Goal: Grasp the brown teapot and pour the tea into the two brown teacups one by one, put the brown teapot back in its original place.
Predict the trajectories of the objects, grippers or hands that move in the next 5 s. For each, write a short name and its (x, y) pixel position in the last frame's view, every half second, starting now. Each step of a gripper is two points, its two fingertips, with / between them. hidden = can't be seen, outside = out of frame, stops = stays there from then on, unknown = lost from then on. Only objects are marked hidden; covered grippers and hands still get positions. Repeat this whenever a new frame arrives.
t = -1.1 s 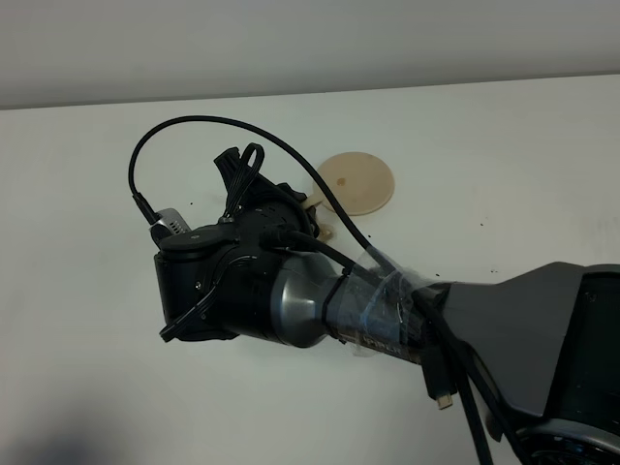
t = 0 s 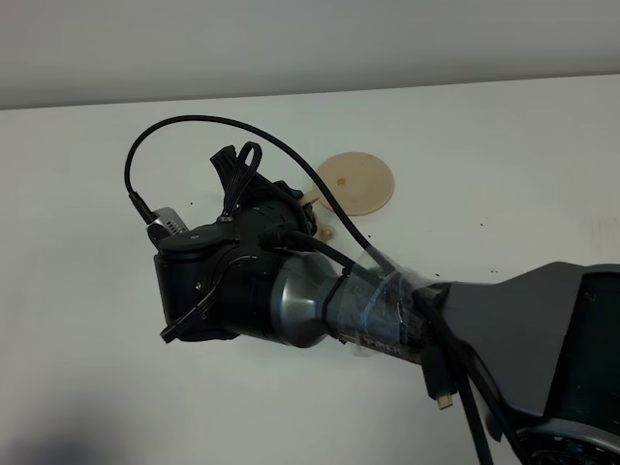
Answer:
brown teapot: (268, 224) (272, 224) (275, 222) (299, 186) (317, 176) (333, 174) (349, 172) stops
black robot gripper: (298, 210)/(298, 195) (302, 219)/(303, 203) (306, 228)/(309, 212) (324, 205)/(332, 192) (338, 199)/(348, 188) (351, 198)/(363, 189) (364, 196)/(377, 190) (365, 194)/(380, 190) (354, 182)/(375, 191) (386, 173)/(421, 188) outside

